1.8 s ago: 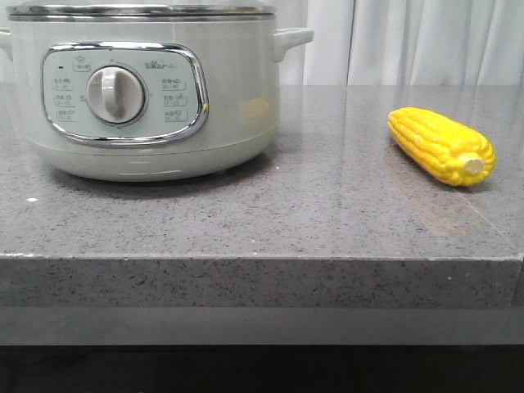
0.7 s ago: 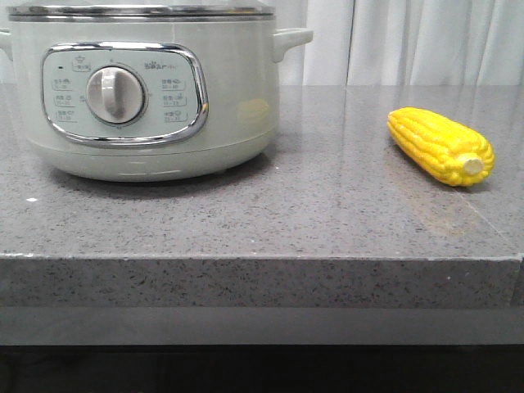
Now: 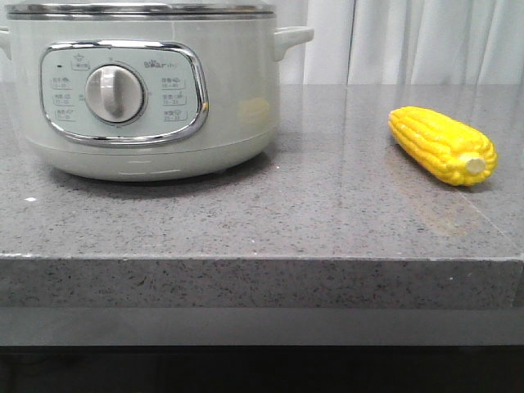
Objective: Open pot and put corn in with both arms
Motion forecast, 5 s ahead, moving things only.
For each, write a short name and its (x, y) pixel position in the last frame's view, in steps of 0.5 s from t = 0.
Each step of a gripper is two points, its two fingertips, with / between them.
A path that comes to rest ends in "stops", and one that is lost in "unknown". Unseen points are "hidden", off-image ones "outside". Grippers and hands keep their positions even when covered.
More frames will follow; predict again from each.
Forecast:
glass pot lid with steel rim: (142, 8) (142, 8) (142, 8) (142, 8) (142, 8) (142, 8) (136, 4) (133, 1) hidden (25, 2) hidden
robot's right gripper: outside outside outside outside outside outside outside outside outside outside (510, 73)/outside

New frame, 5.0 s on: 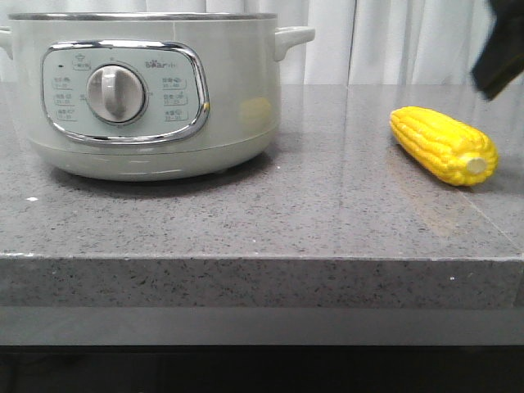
yellow corn cob: (442, 145) (444, 144) (437, 64) hidden (157, 11) hidden hidden hidden hidden hidden hidden
robot's right gripper: (506, 75)/outside (418, 134)/(465, 136) (426, 104)/(460, 107) outside outside/(197, 2) (156, 23)/(205, 30) (165, 23)/(197, 28) outside outside outside outside

